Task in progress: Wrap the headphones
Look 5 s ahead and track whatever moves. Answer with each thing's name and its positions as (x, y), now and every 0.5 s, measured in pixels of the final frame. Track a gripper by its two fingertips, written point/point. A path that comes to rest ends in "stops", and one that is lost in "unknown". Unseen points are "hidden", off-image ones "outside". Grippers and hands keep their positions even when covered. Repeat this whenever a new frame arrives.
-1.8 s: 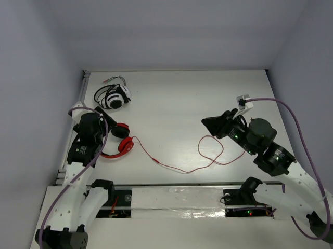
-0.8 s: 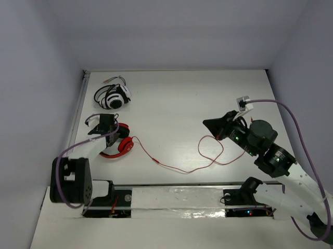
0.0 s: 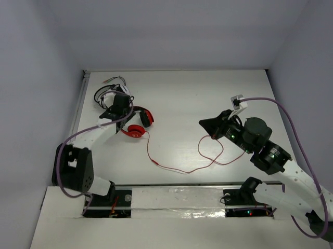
red headphones with cable: (136, 122) (136, 122) (135, 122) (140, 129) (141, 129) (142, 128) (145, 117) (151, 98) (156, 84) (158, 79) (149, 60)
robot's left gripper: (125, 117)/(130, 113) (108, 124)/(118, 119) (117, 123)/(120, 122) (119, 138)/(128, 132) (122, 139)/(128, 136) (121, 136)/(131, 131) (125, 132)/(126, 131) (130, 89)/(132, 89) (137, 80)/(139, 79) (138, 75)/(140, 75) (135, 53)/(137, 53)
robot's right gripper: (199, 121)/(199, 121) (200, 121)/(200, 121) (199, 121)/(199, 121) (198, 121)/(198, 121) (198, 121)/(198, 121) (198, 123)/(198, 123) (200, 123)/(200, 123) (179, 131)/(186, 124) (175, 132)/(185, 125) (177, 126)/(186, 122) (175, 130)/(182, 127)

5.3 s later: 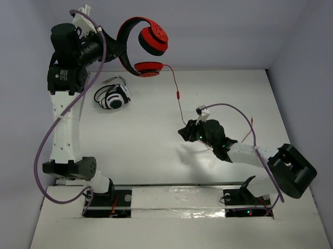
red headphones with cable: (144, 47) (141, 60) (142, 80) (160, 95) (167, 112) (174, 128) (176, 131) (177, 127) (174, 116) (171, 103) (168, 93)
robot's left gripper: (124, 46)/(126, 45) (124, 72)/(125, 71) (127, 87)/(129, 86) (141, 100)/(143, 99) (152, 111)/(154, 111) (156, 120)/(158, 121) (163, 122)/(164, 123) (166, 114)/(168, 115) (161, 101)/(162, 102) (158, 89)/(160, 89) (152, 82)/(154, 83)
robot's right gripper: (178, 130)/(183, 129) (182, 130)/(182, 130) (167, 139)/(167, 139) (154, 147)/(154, 147) (166, 128)/(166, 128) (185, 114)/(185, 114) (190, 116)/(192, 115) (198, 111)/(201, 110) (186, 119)/(191, 118) (184, 117)/(184, 117) (185, 118)/(196, 116)

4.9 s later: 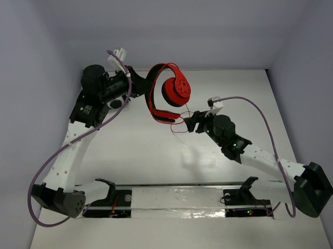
red headphones with cable: (168, 93) (166, 93) (161, 75) (150, 69) (155, 84) (160, 100) (167, 117) (174, 135) (178, 139) (177, 145) (175, 141)
robot's left gripper: (153, 83)/(155, 83) (151, 81)/(152, 82) (144, 72)/(145, 71) (131, 74)/(132, 73) (137, 89)/(139, 88) (138, 104)/(140, 103) (143, 118)/(146, 118) (154, 131)/(156, 131) (157, 130)/(160, 131) (162, 130)/(164, 131) (163, 126)/(165, 127)
robot's right gripper: (185, 118)/(196, 116) (179, 121)/(183, 121) (165, 130)/(165, 130) (157, 149)/(157, 149) (150, 159)/(150, 158) (162, 157)/(160, 153) (171, 137)/(171, 137) (187, 118)/(187, 118) (199, 100)/(199, 100) (204, 108)/(204, 108) (199, 113)/(203, 113)

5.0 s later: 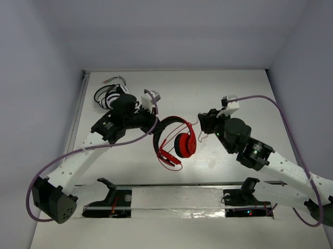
red headphones with cable: (175, 141) (175, 126) (174, 107) (174, 100) (175, 98) (174, 93) (174, 92) (174, 92) (171, 81) (162, 80) (168, 98)
robot's left gripper: (163, 126)/(165, 127) (164, 115)/(165, 115) (161, 97)/(163, 97) (160, 89)/(162, 89) (160, 90)/(162, 90) (158, 86)/(160, 86) (158, 84)/(160, 84) (158, 84)/(160, 84) (154, 78)/(156, 77) (141, 82)/(142, 81) (148, 100)/(150, 100)
robot's right gripper: (199, 113)/(203, 113) (195, 121)/(200, 120) (181, 126)/(184, 125) (175, 126)/(181, 124) (185, 124)/(194, 124) (191, 126)/(196, 125) (176, 128)/(187, 125) (171, 123)/(172, 123) (161, 133)/(161, 133) (150, 158)/(150, 158) (149, 158)/(149, 158)

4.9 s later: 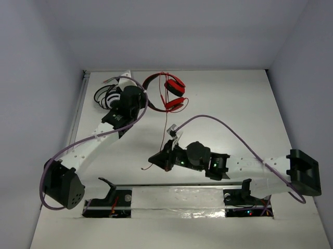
red headphones with cable: (165, 92) (178, 120) (182, 131) (185, 134) (190, 134) (188, 133) (191, 138) (190, 144) (188, 142) (182, 137) (187, 132)
robot's left gripper: (144, 95)/(146, 94) (157, 119)/(159, 119) (164, 129)/(166, 129) (170, 133)/(171, 133) (173, 135)/(175, 135) (168, 132)/(170, 132) (172, 135)/(174, 136) (172, 135)/(174, 136) (170, 130)/(172, 131) (163, 123)/(165, 124) (168, 120)/(170, 121)
robot's right gripper: (148, 160)/(148, 160) (155, 142)/(155, 142) (171, 127)/(171, 127) (183, 118)/(183, 118) (179, 111)/(179, 111) (182, 106)/(182, 106) (183, 104)/(183, 104) (195, 101)/(198, 105) (194, 102)/(194, 102) (202, 99)/(202, 99) (227, 105)/(231, 106)

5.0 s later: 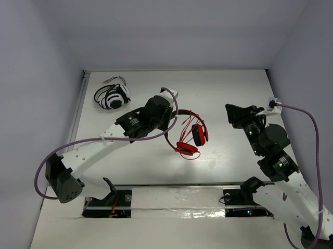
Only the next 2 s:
red headphones with cable: (187, 133) (194, 127) (190, 118) (187, 116) (184, 115)
robot's left gripper: (168, 120)/(170, 121) (175, 117)/(177, 118) (171, 108)/(174, 108) (162, 108)/(173, 109) (137, 96)/(156, 92)
robot's right gripper: (226, 104)/(229, 105) (235, 112)/(244, 118) (230, 115)/(240, 121) (232, 115)/(242, 121) (237, 109)/(249, 117)

